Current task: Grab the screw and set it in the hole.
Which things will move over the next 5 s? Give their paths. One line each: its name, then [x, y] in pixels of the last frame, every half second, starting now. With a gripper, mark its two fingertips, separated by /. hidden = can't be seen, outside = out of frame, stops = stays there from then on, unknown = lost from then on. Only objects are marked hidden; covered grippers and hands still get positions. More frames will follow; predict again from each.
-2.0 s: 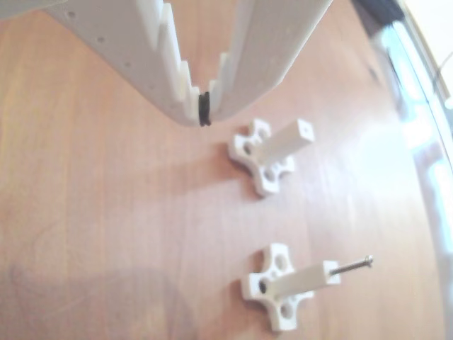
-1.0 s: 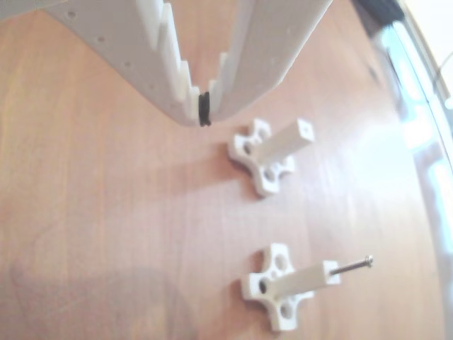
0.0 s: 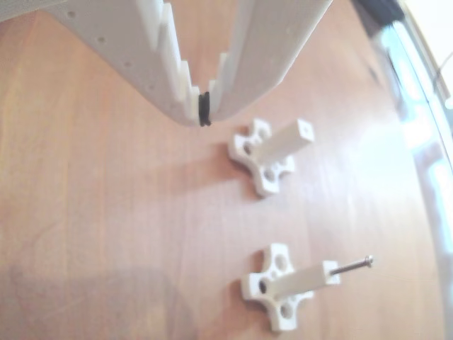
silver screw: [352, 266] [352, 266] [342, 260] [325, 251] [306, 235] [281, 201] [263, 187] [259, 171] [256, 152] [252, 132] [246, 123]
white gripper: [202, 122]/[207, 122] [202, 122]/[207, 122] [202, 122]/[207, 122] [202, 123]/[207, 123] [203, 127]/[217, 127] [203, 137]/[262, 138] [203, 126]/[293, 128] [203, 123]/[302, 125] [203, 123]/[305, 125] [203, 123]/[309, 125] [203, 123]/[311, 124]

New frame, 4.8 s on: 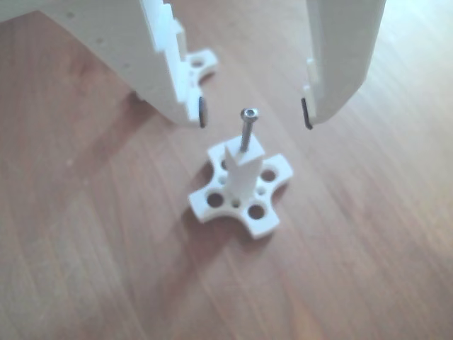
silver screw: [247, 128] [243, 116] [232, 116] [222, 116] [220, 113] [215, 107] [214, 107] [210, 107] stops
white gripper: [203, 123]/[309, 125] [203, 123]/[314, 124] [203, 123]/[299, 125] [203, 123]/[285, 126] [203, 124]/[269, 127] [203, 124]/[244, 126] [203, 124]/[230, 125] [203, 124]/[216, 125] stops

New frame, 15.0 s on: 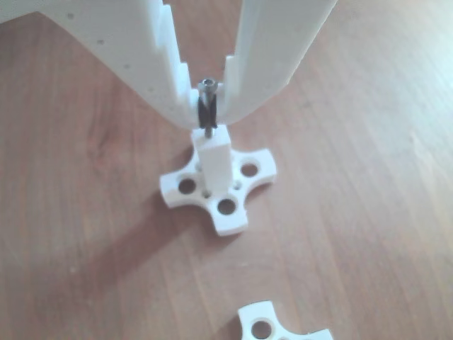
silver screw: [208, 106] [208, 106] [208, 107] [208, 106] [208, 106] [210, 107] [219, 107] [225, 101] [258, 92] [263, 153] [261, 159]
white gripper: [203, 123]/[214, 124] [203, 124]/[214, 124] [203, 124]/[214, 124] [203, 123]/[214, 124] [203, 123]/[214, 123] [203, 124]/[218, 124] [203, 124]/[228, 125] [203, 123]/[267, 125] [203, 123]/[311, 124] [203, 125]/[344, 123] [202, 123]/[207, 123]

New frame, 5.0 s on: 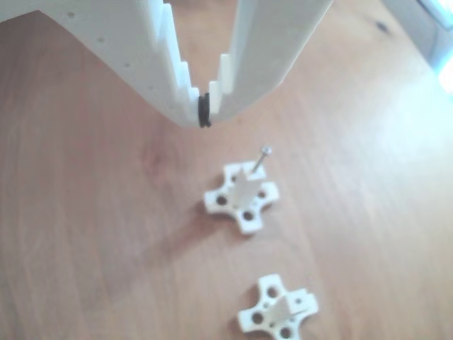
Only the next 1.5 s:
silver screw: [261, 159] [348, 99] [328, 110] [308, 120]

